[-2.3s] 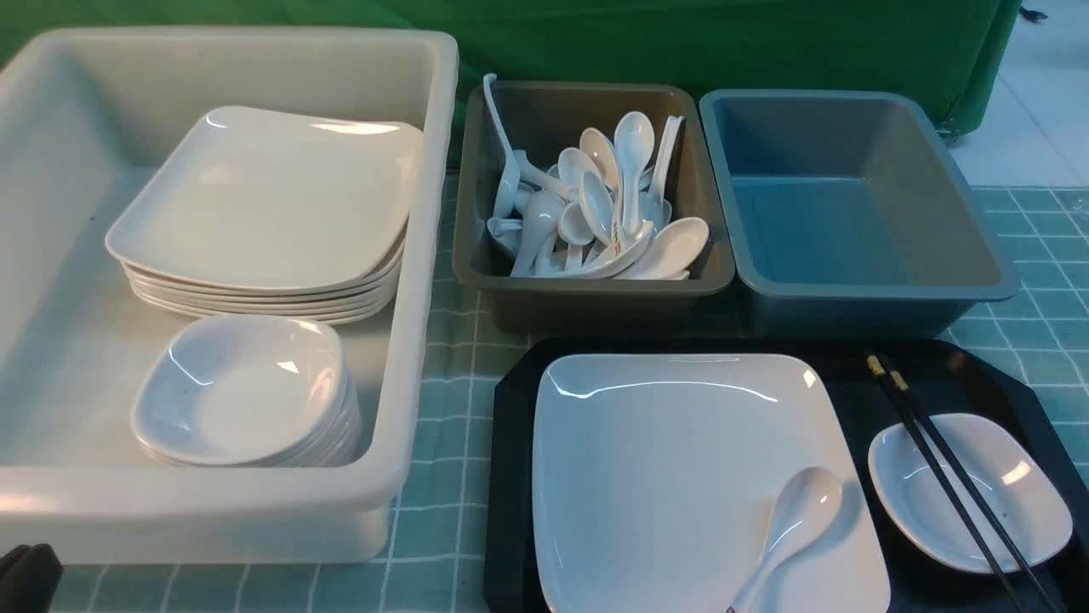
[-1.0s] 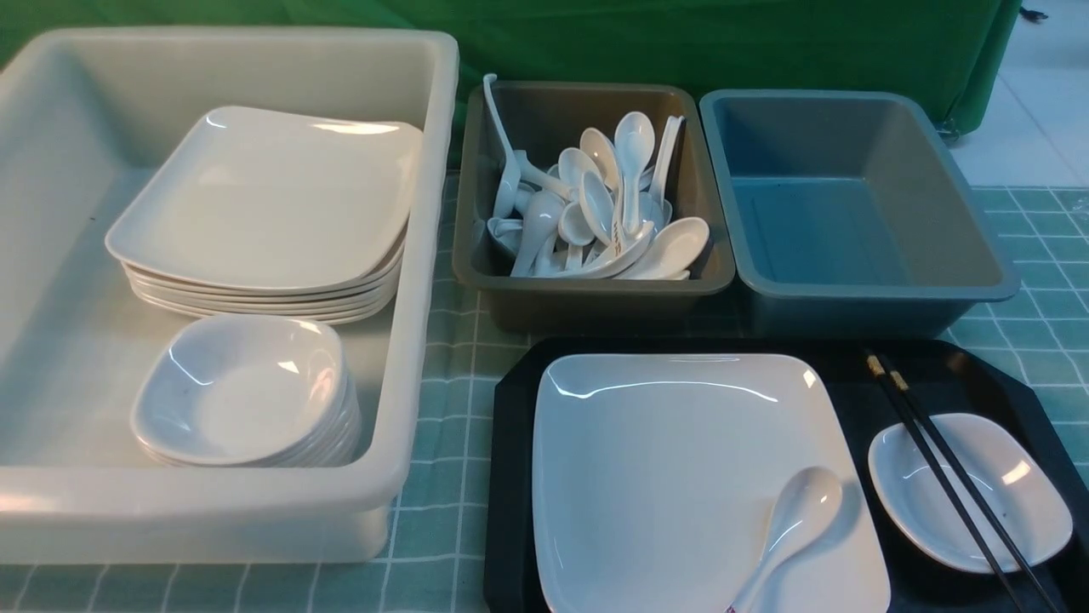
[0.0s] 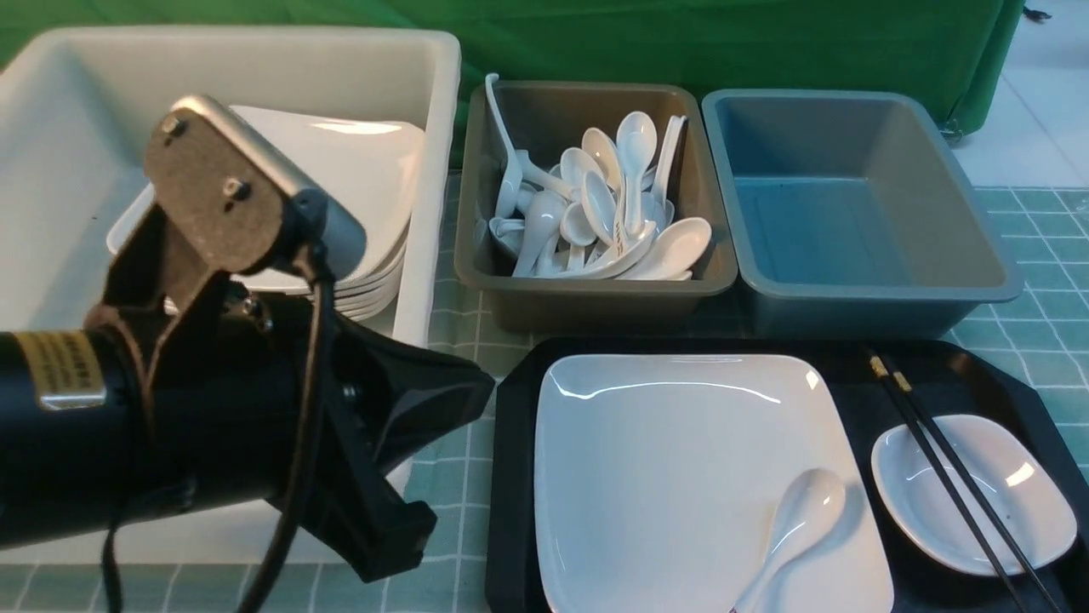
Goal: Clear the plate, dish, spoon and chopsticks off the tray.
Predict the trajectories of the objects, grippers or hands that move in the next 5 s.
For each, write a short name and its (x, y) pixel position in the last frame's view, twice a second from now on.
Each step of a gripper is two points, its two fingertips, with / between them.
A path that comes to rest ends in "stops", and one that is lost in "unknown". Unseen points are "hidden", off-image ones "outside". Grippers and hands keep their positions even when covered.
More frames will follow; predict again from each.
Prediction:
black chopstick with gold band: (946, 484) (946, 484) (946, 484) (953, 481) (960, 478) (937, 341) (894, 114) (779, 179) (788, 197) (798, 215) (805, 230)
black chopstick with gold band: (970, 487) (970, 487) (970, 487) (972, 486) (974, 484) (947, 346) (900, 117) (868, 170) (866, 192) (864, 213) (863, 230)
robot's left gripper: (468, 387)/(471, 389) (450, 363)/(453, 366) (343, 351)/(346, 354) (344, 360)/(346, 363) (343, 356)/(346, 360) (329, 284)/(332, 288) (276, 138)/(280, 141) (304, 201)/(308, 205) (497, 392)/(499, 395) (760, 544)/(762, 547) (734, 554)/(775, 607)
robot's right gripper: outside (1057, 486)/outside (949, 487)/(1006, 472) (936, 498)/(987, 488) (950, 515)/(968, 510) (944, 456)/(956, 449) (866, 107)/(878, 107) (824, 160)/(867, 168) (925, 124)/(936, 123) outside outside

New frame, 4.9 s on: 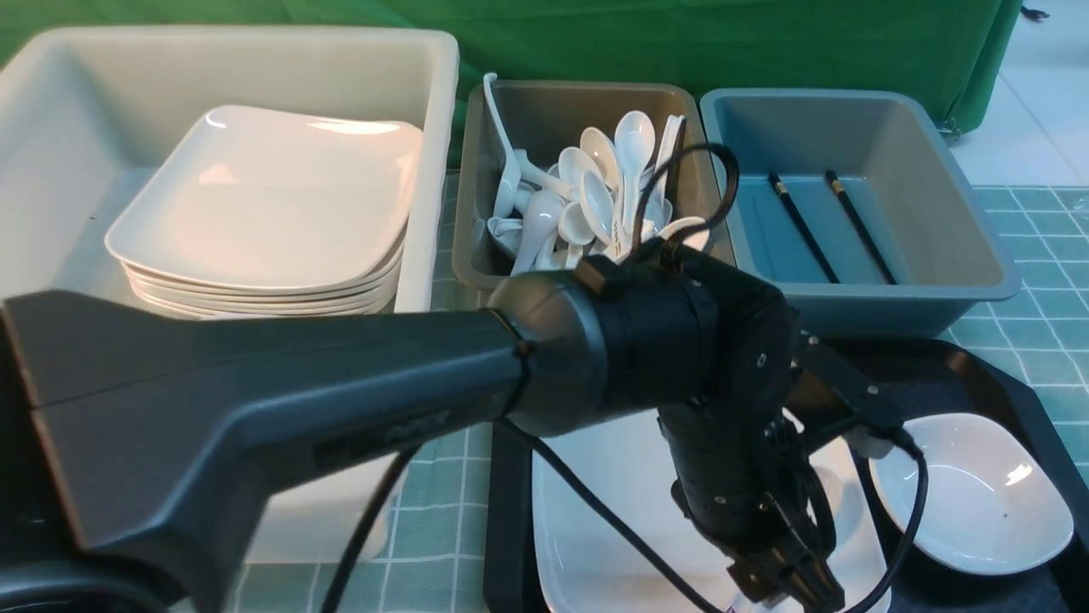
white square plate: (703, 492) (703, 492) (708, 479) stops
small white dish: (970, 492) (970, 492) (970, 492) (970, 492) (970, 492) (970, 492) (969, 490) (973, 495) (607, 393) (238, 302) (238, 367)
white soup spoon: (790, 536) (787, 536) (741, 260) (613, 152) (592, 174) (609, 175) (609, 175) (609, 175) hidden hidden (609, 175)
robot's left gripper: (743, 548)/(778, 592) (730, 574)/(758, 611) (761, 391)/(769, 401) (568, 98)/(593, 109) (549, 39)/(600, 61) (466, 103)/(467, 103) (252, 190)/(253, 191) (256, 242)/(257, 244) (93, 286)/(95, 287) outside outside
robot's right gripper: outside outside outside outside outside (933, 551)/(982, 502) (890, 557)/(925, 511) (922, 555)/(932, 540) (633, 263)/(639, 254) (191, 366)/(196, 355) (191, 427)/(197, 404)

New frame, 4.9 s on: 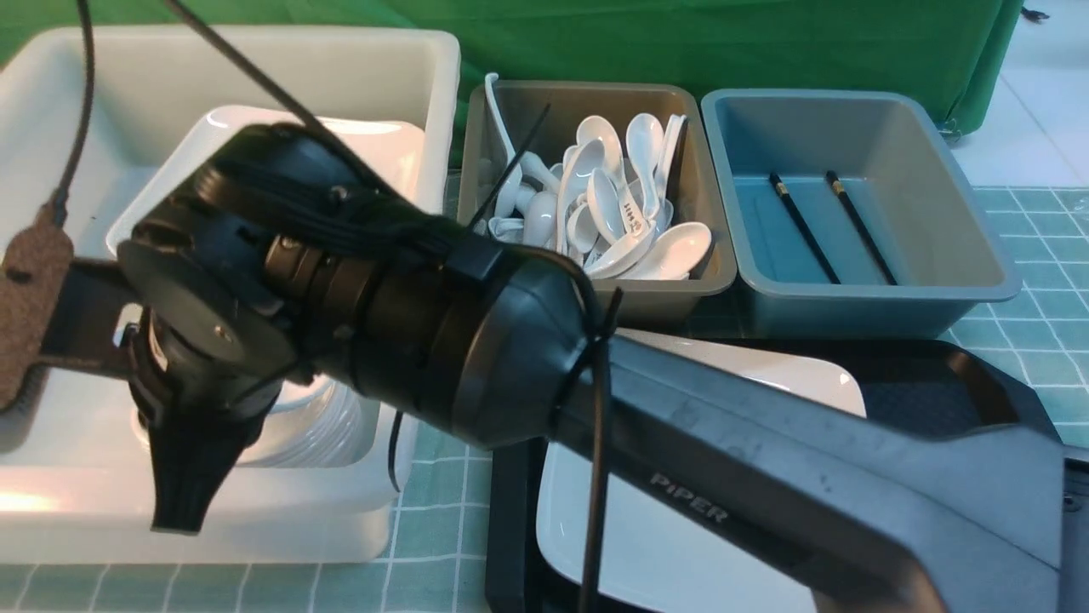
white square plate: (708, 472) (708, 472) (708, 472) (708, 472) (708, 472) (708, 472) (706, 465) (732, 492) (731, 454) (726, 300) (568, 139)
robot's left gripper: outside outside (242, 441)/(243, 443) (565, 591)/(565, 593) (613, 554)/outside (592, 542)/(578, 591) (587, 552)/(579, 573) (664, 584)/(663, 588) (679, 537)/(678, 544) (738, 405)/(737, 413) (495, 166)/(496, 173)
robot's right gripper: (191, 417)/(194, 405) (215, 452)/(237, 368) (611, 171)/(619, 161) outside outside outside outside outside outside outside outside

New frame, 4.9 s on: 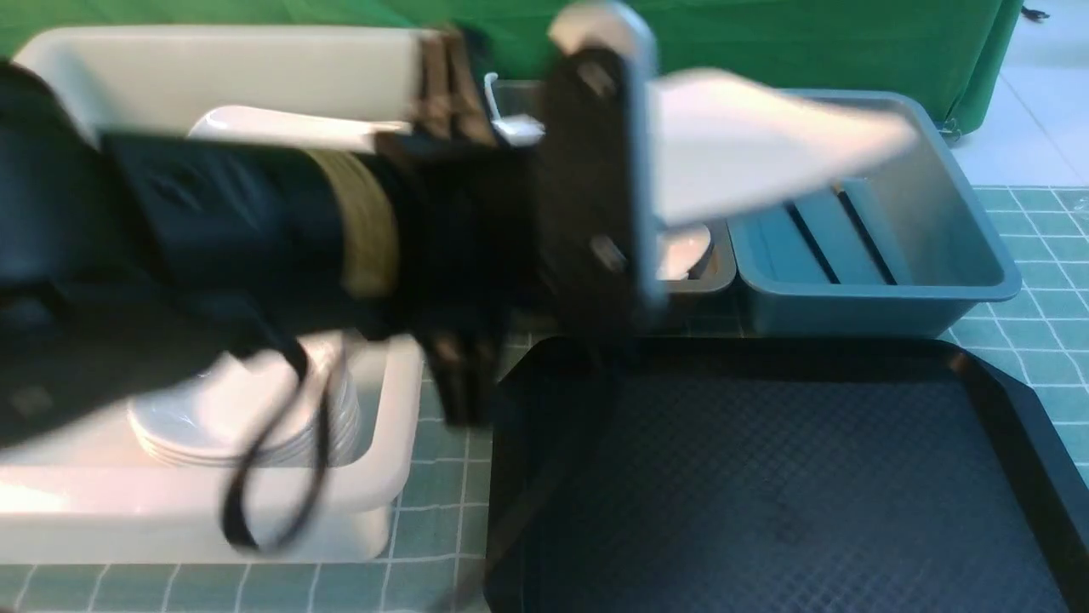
white square plate: (664, 158) (271, 103) (232, 188) (245, 191) (257, 194) stops
robot's left gripper: (574, 221)/(575, 228) (229, 131)/(232, 137) (251, 214)/(253, 218) (298, 194)/(307, 209) (293, 177)/(333, 227) outside (10, 291)/(13, 292) (103, 409)/(105, 411) (112, 420)/(115, 421) (115, 424)/(118, 425) (117, 426)/(121, 428)
robot's right gripper: outside outside (1087, 236)/outside (1081, 268)/outside (1066, 300)/(1087, 285) outside outside outside outside outside outside

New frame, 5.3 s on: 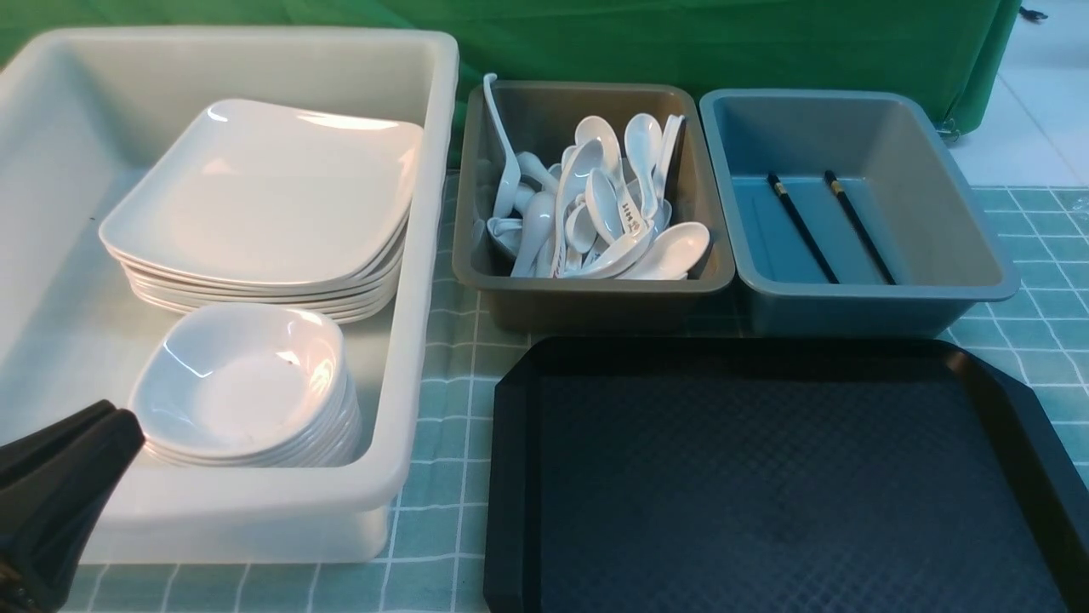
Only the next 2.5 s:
robot's left gripper: (117, 426)/(121, 428) (113, 426)/(116, 428) (7, 542)/(11, 542) (33, 577)/(37, 577) stops

